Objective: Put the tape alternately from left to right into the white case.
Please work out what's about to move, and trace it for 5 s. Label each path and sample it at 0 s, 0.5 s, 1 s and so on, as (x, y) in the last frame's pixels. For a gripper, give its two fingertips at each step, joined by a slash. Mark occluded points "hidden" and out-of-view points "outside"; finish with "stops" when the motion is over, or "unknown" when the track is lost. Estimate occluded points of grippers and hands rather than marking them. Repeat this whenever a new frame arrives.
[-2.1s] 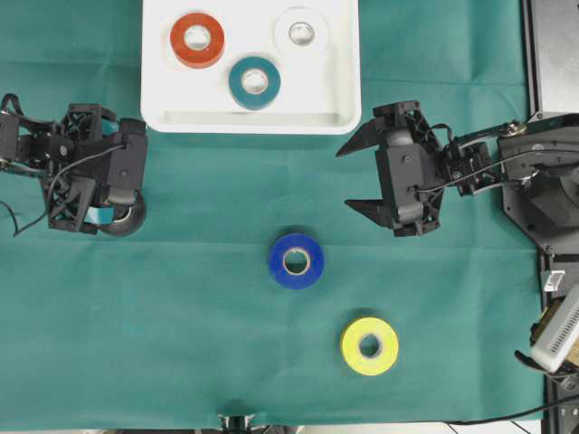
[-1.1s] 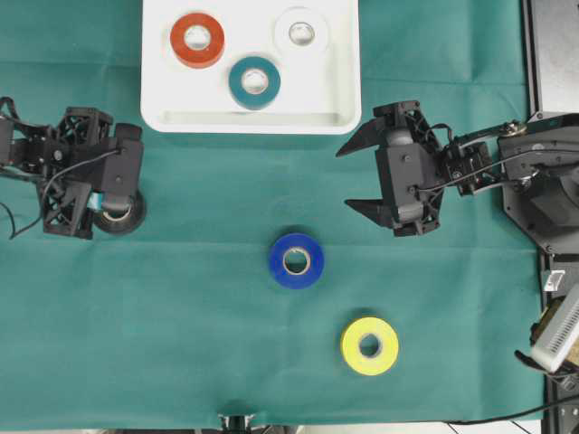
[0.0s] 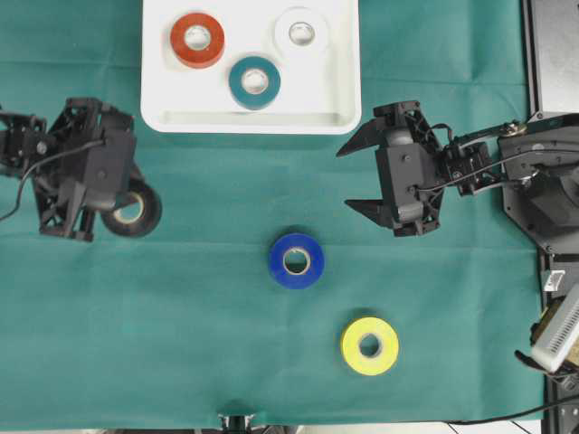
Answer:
black tape roll: (130, 207) (158, 156) (186, 106) (189, 82) stops
robot's left gripper: (142, 182)/(139, 197) (169, 134)/(169, 148) (191, 82)/(192, 96) (193, 56)/(194, 69) (190, 39)/(196, 82) (189, 30)/(197, 89) (188, 66)/(188, 128) (171, 105)/(166, 168) (162, 127)/(153, 191) (165, 127)/(156, 190) (169, 126)/(160, 190)
robot's right gripper: (349, 209)/(344, 152) (349, 209)/(344, 152) (349, 209)/(344, 152) (349, 209)/(344, 152) (349, 209)/(344, 152) (349, 209)/(344, 152) (349, 209)/(344, 152) (349, 209)/(344, 152) (349, 209)/(344, 152) (353, 225)/(346, 169) (379, 295)/(360, 240)

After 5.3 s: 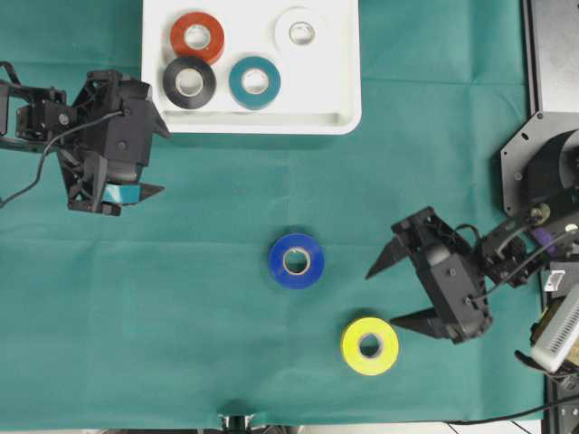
yellow tape roll: (369, 345) (369, 345) (369, 345) (369, 345) (368, 342) (366, 335) (358, 302) (336, 229) (323, 152) (325, 92) (318, 76)
robot's right gripper: (396, 328)/(372, 273) (390, 339)/(366, 286) (371, 355)/(349, 304) (369, 353)/(350, 303) (360, 331)/(357, 325) (359, 327)/(356, 321) (353, 294)/(351, 287) (328, 226)/(327, 219) (320, 139)/(320, 132) (330, 66)/(332, 60) (317, 61)/(319, 54)

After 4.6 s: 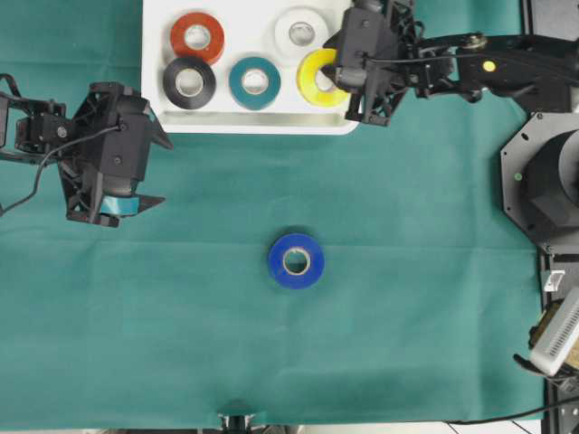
yellow tape roll: (326, 78) (316, 75) (309, 72) stops
robot's left gripper: (174, 141)/(162, 205) (173, 141)/(161, 205) (173, 141)/(161, 205) (173, 141)/(161, 205) (174, 141)/(162, 205) (190, 144)/(184, 208) (222, 170)/(239, 225) (247, 190)/(265, 245) (275, 208)/(292, 263) (274, 216)/(298, 267) (277, 219)/(301, 268)
robot's right gripper: (326, 63)/(328, 56) (317, 60)/(319, 54) (314, 77)/(329, 30) (325, 84)/(341, 34) (359, 116)/(370, 63) (369, 123)/(378, 69) (370, 125)/(379, 72) (370, 125)/(379, 72) (370, 126)/(379, 73) stops

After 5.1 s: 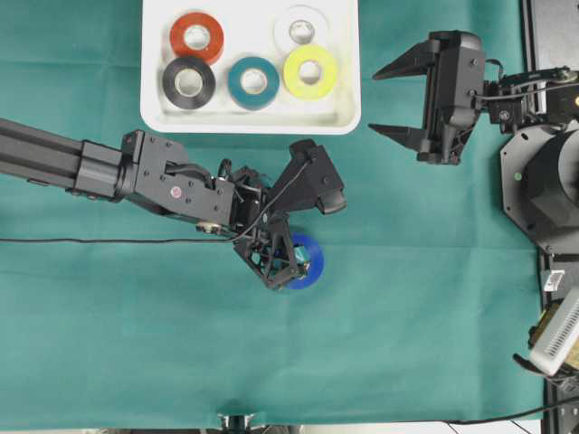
blue tape roll: (296, 261) (295, 260) (294, 259) (282, 239) (274, 200) (264, 132) (257, 65) (249, 39) stops
robot's left gripper: (278, 220)/(301, 268) (283, 235)/(291, 252) (284, 237)/(290, 251) (280, 239)/(286, 254) (264, 180)/(272, 194) (255, 109)/(264, 121) (244, 43)/(254, 55) (238, 18)/(247, 31) outside/(262, 45) (230, 11)/(256, 60) (234, 55)/(251, 111)

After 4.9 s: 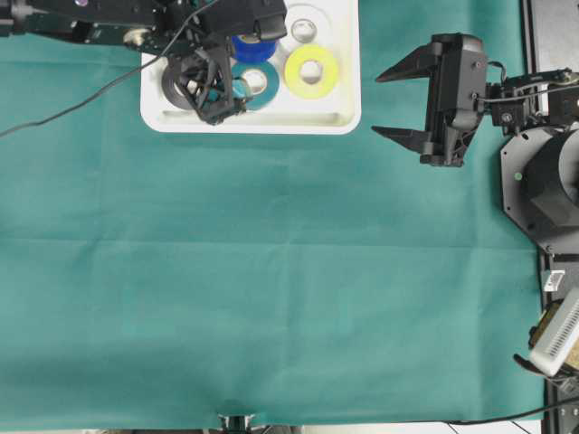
robot's left gripper: (235, 49)/(253, 104) (224, 102)/(230, 161) (214, 123)/(213, 185) (187, 130)/(185, 192) (177, 132)/(175, 194) (174, 133)/(172, 195) (174, 133)/(172, 195) (166, 131)/(163, 193) (140, 127)/(137, 190) (108, 121)/(105, 187) (72, 115)/(68, 183)
robot's right gripper: (376, 131)/(384, 79) (375, 134)/(382, 81) (370, 147)/(374, 94) (353, 156)/(355, 104) (334, 161)/(335, 109) (329, 162)/(330, 110) (329, 162)/(330, 110) (329, 160)/(330, 108) (346, 153)/(349, 99) (361, 154)/(364, 99) (372, 156)/(376, 102)

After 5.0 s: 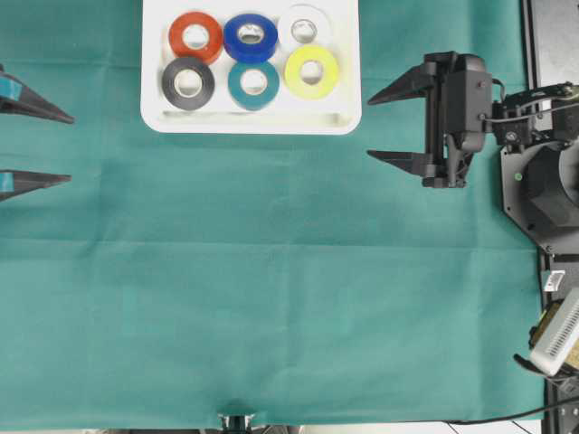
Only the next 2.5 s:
robot's left gripper: (71, 115)/(67, 183) (42, 109)/(39, 177) (37, 110)/(34, 177) (30, 107)/(28, 175) (29, 105)/(28, 172) (21, 104)/(20, 172)
robot's right gripper: (372, 156)/(376, 102) (391, 158)/(396, 105) (402, 160)/(406, 107) (414, 161)/(419, 107) (425, 163)/(430, 110) (426, 163)/(431, 110)

